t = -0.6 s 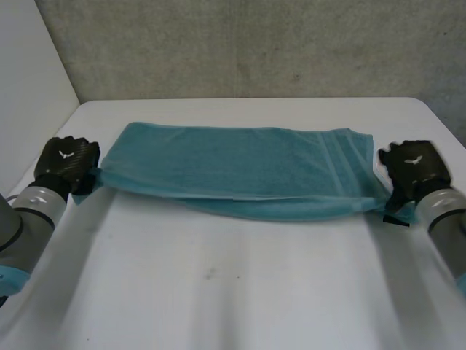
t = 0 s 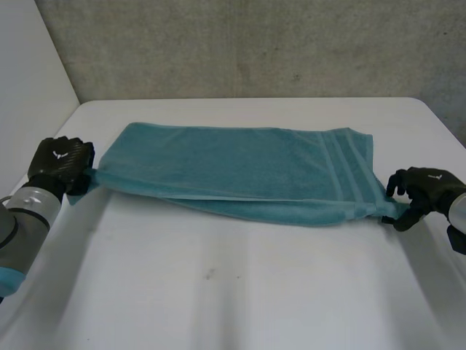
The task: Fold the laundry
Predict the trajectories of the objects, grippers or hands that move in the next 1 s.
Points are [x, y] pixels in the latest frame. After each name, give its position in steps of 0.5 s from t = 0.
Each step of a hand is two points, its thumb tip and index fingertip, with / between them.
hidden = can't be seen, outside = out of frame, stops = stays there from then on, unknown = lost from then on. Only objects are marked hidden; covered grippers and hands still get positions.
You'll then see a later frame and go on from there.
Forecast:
teal towel: [245, 172] [260, 154] [260, 200]
left robot hand: [90, 179]/[87, 171] [74, 159]/[72, 150] [84, 195]/[85, 187]
right robot hand: [395, 226]/[389, 195] [437, 157]/[447, 132] [444, 198]/[439, 171]

